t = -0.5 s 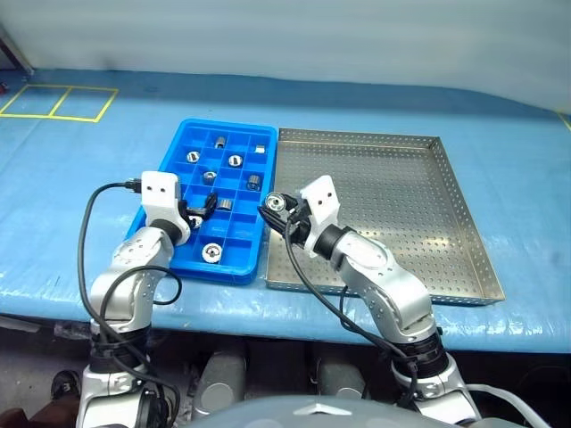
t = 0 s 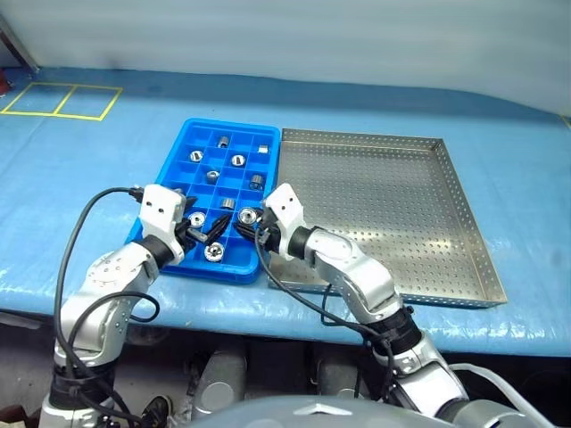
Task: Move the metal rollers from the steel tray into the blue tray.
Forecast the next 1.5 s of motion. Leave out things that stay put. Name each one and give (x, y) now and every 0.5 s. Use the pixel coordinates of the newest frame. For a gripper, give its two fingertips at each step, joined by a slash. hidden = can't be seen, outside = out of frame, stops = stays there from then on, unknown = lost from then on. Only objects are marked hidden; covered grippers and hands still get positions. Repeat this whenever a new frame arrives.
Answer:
metal roller: (248, 216) (244, 230) (242, 231) (239, 232)
left gripper: (228, 215)/(196, 198) (229, 216)/(195, 200) (247, 218)/(215, 197) (265, 220)/(236, 194)
right gripper: (234, 225)/(252, 209) (239, 213)/(265, 187) (286, 213)/(315, 189) (334, 213)/(366, 191)

